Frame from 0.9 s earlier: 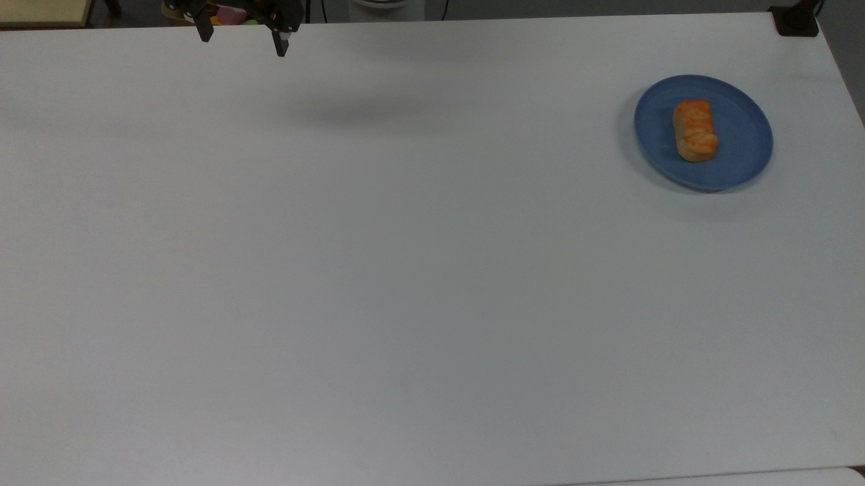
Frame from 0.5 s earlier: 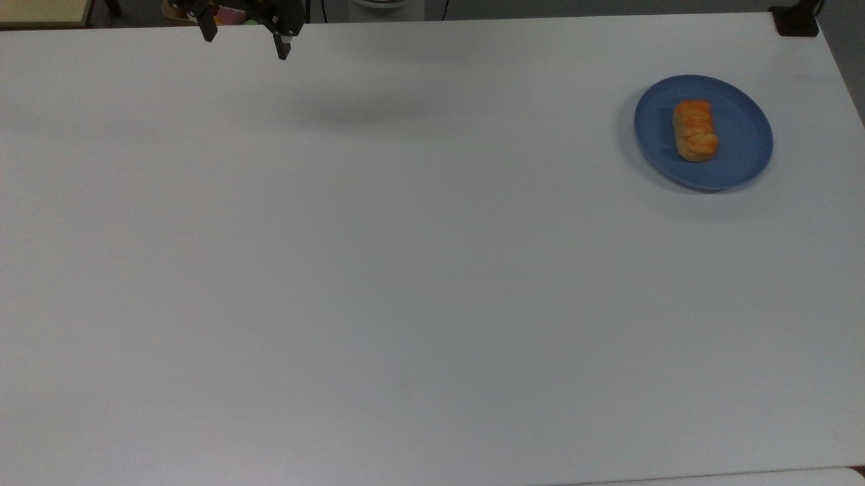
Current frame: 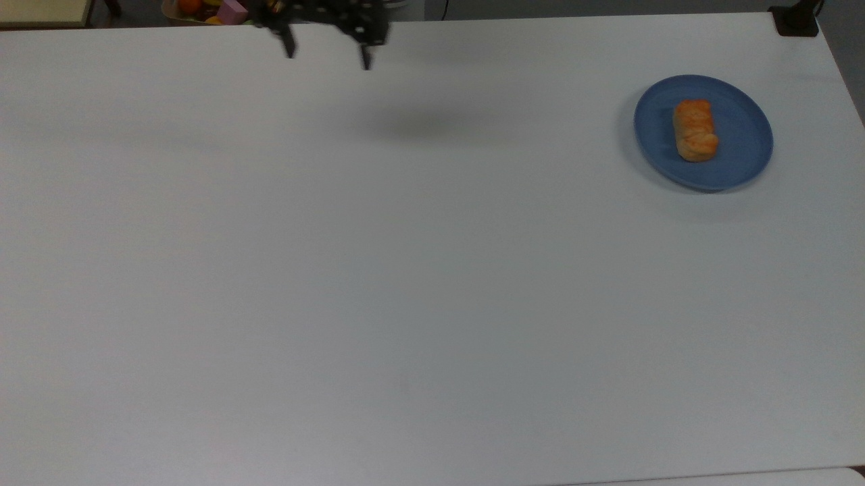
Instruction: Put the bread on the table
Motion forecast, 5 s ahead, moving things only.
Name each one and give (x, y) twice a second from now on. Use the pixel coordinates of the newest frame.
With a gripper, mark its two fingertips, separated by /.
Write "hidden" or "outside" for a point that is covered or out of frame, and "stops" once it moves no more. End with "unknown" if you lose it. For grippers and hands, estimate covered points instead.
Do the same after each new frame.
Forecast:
golden bread roll: (695, 130) (695, 130) (695, 130) (695, 130) (696, 131) (705, 133) (703, 83) (565, 56) (406, 70) (340, 124) (320, 150)
gripper: (296, 61)/(366, 68) (525, 25)/(603, 22) (690, 34)/(764, 28) (705, 95)/(768, 94) (715, 112)/(760, 114) (734, 118)/(743, 118) (735, 67)/(743, 68) (590, 23)/(599, 24) (367, 47)/(375, 47) (320, 123)/(327, 123) (326, 154)/(337, 155)

